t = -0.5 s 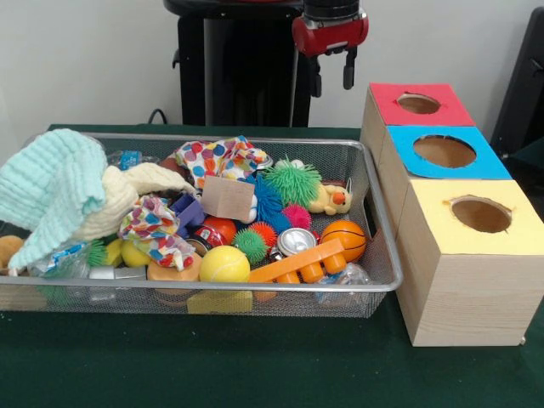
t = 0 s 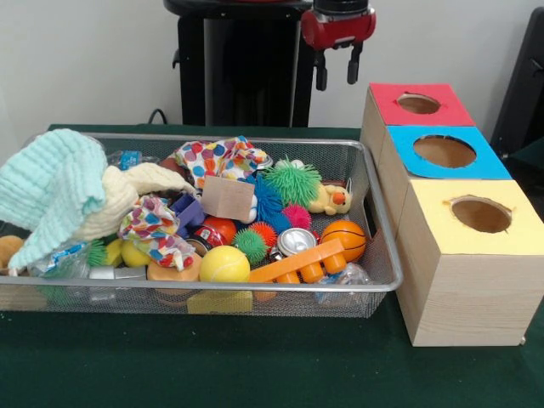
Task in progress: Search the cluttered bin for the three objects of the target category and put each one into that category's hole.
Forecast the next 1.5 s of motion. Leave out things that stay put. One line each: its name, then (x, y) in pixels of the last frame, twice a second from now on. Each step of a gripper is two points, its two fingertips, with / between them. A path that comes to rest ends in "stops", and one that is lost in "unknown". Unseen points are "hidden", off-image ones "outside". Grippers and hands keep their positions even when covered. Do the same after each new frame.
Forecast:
gripper: (346, 84)/(325, 90) (343, 83)/(322, 88) (341, 94)/(320, 99) (335, 112)/(315, 117)

